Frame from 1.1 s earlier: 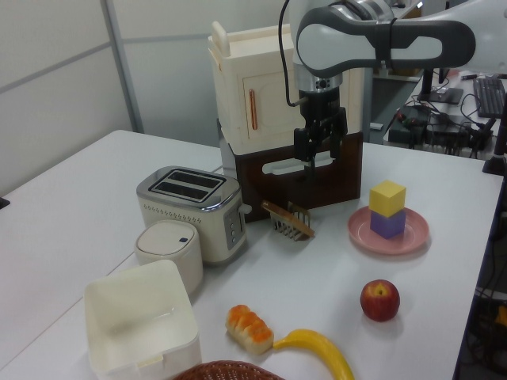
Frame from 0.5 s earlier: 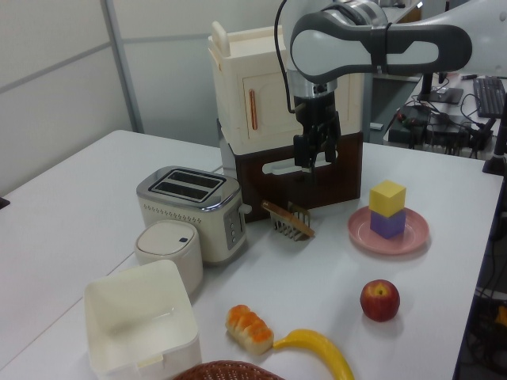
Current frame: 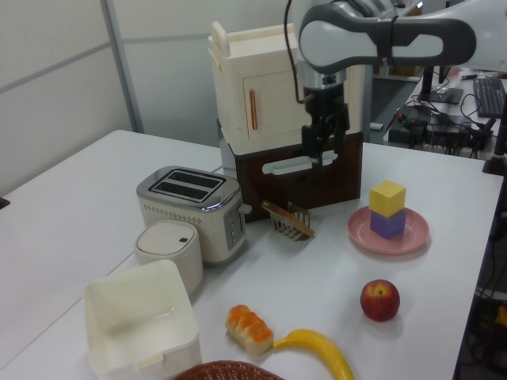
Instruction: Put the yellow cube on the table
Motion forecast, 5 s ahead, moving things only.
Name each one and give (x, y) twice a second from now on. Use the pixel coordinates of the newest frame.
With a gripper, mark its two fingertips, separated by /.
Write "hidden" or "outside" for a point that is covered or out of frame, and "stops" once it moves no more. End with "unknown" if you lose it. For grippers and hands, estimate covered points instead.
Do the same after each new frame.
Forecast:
yellow cube: (387, 198) (387, 198) (387, 198) (387, 198) (387, 198) (387, 198) (388, 198) (388, 194) (373, 191) (338, 203) (304, 232)
gripper: (340, 153)/(320, 171) (387, 139)/(362, 151) (390, 161)/(365, 174) (397, 169)/(374, 185) (402, 173)/(380, 191) (402, 179)/(380, 197) (403, 182)/(382, 201) (398, 188)/(385, 200) (385, 173)/(372, 185) (343, 195)/(329, 209) (312, 226)/(296, 240)

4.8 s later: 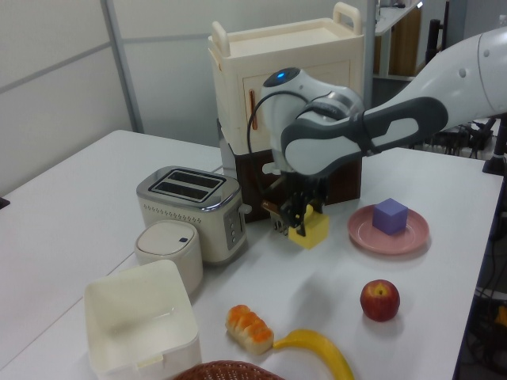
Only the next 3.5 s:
yellow cube: (309, 228) (294, 240) (286, 248) (283, 258) (277, 256) stops
gripper: (317, 220)/(302, 234) (304, 231)/(288, 246) (295, 239)/(279, 253) (297, 231)/(271, 254) (300, 208)/(275, 231) (332, 153)/(308, 174) (342, 146)/(318, 164) (345, 148)/(321, 167)

